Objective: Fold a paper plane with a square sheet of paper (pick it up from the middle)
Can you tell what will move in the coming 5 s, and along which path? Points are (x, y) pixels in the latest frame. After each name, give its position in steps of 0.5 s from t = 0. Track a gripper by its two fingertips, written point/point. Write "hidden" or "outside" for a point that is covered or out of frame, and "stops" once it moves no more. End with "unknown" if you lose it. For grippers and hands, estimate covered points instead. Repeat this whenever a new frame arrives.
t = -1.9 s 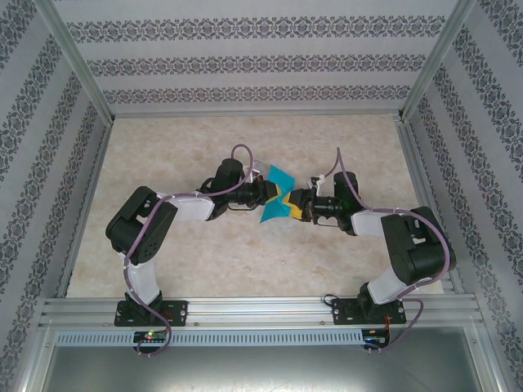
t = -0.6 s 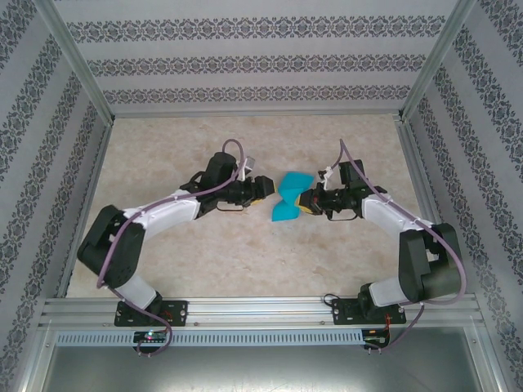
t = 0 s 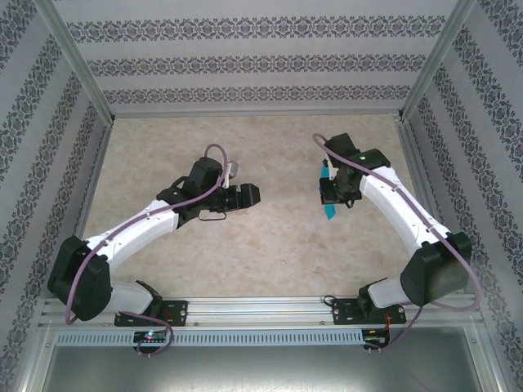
turquoise sheet of paper: (327, 191) (303, 199) (279, 207) (274, 210) (269, 203) stops
robot's left gripper: (242, 201)/(260, 197) (225, 212)/(245, 208) (217, 220)/(237, 215) (215, 225)/(235, 220) (230, 219)/(247, 214) (253, 204)/(262, 201) (258, 205)/(266, 203) (259, 207)/(267, 205) (260, 207)/(267, 205) (269, 204)/(274, 203) (270, 211)/(274, 210)
robot's right gripper: (330, 199)/(331, 199) (315, 202)/(315, 202) (284, 210)/(287, 207) (265, 222)/(276, 216) (277, 210)/(290, 209) (284, 216)/(296, 218) (284, 217)/(289, 218) (282, 216)/(283, 216) (282, 220)/(283, 220) (285, 217)/(285, 218) (283, 215)/(283, 216)

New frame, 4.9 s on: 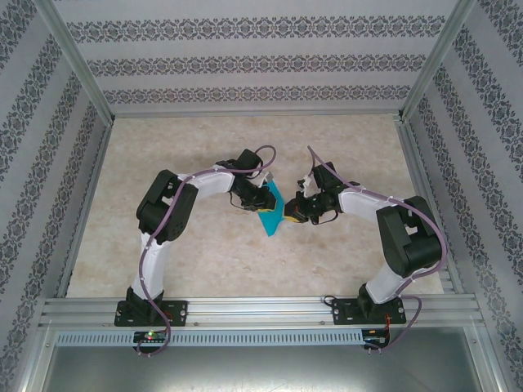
robot's left gripper: (270, 211)/(274, 210) (270, 211)/(275, 210) (265, 202)/(270, 202) (254, 203)/(259, 203) stops
robot's right gripper: (283, 216)/(284, 216) (279, 214)/(279, 214) (280, 215)/(280, 215) (279, 214)/(279, 214) (274, 213)/(274, 213) (269, 213)/(270, 213) (270, 214)/(271, 215) (269, 215)/(270, 216) (268, 215)/(269, 216) (268, 215)/(270, 216) (264, 213)/(271, 216)

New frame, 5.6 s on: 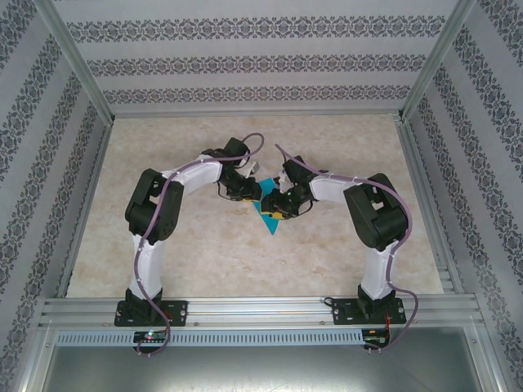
robot's left gripper: (253, 200)/(259, 200) (258, 200)/(261, 199) (262, 204)/(264, 204) (263, 214)/(265, 213) stops
robot's right gripper: (262, 213)/(271, 216) (266, 215)/(270, 216) (269, 216)/(269, 216) (269, 216)/(269, 216) (270, 216)/(270, 216) (272, 214)/(273, 215) (276, 215)/(277, 215) (278, 214)/(278, 214) (279, 210)/(279, 210) (283, 204)/(284, 204) (278, 200)/(279, 200)

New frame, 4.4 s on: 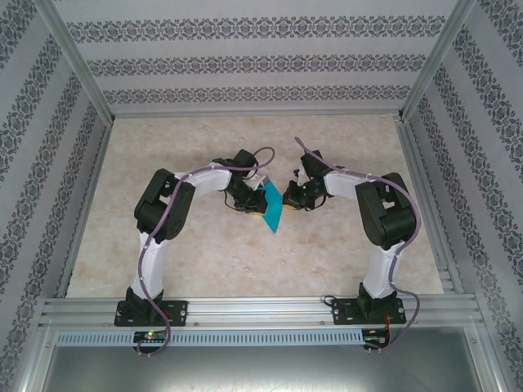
robot's right gripper: (284, 204)/(284, 205) (279, 202)/(279, 202) (283, 197)/(283, 197) (278, 203)/(278, 203) (281, 202)/(281, 202) (276, 213)/(276, 213) (272, 219)/(272, 219) (274, 226)/(274, 226) (272, 226)/(272, 226) (270, 231)/(270, 231) (274, 236)/(274, 236)

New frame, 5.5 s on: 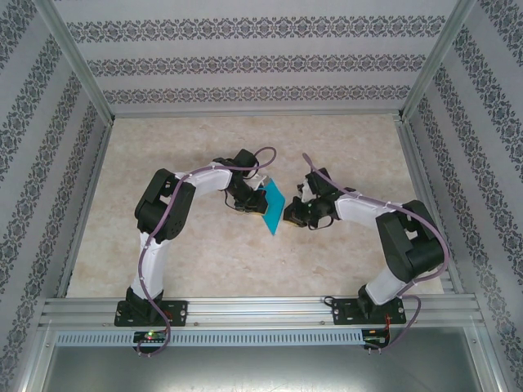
robot's right gripper: (283, 220)/(285, 221) (280, 202)/(284, 205) (278, 202)/(282, 205) (280, 205)/(281, 205) (281, 206)/(281, 206) (281, 206)/(281, 206) (281, 207)/(281, 207) (279, 206)/(282, 208) (277, 209)/(279, 210) stops

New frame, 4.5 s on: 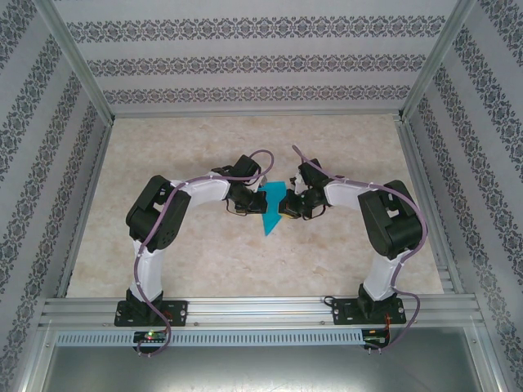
robot's right gripper: (280, 213)/(280, 213) (277, 211)/(279, 212) (276, 210)/(279, 211) (277, 209)/(278, 210) (272, 210)/(273, 210) (269, 210)/(270, 210) stops

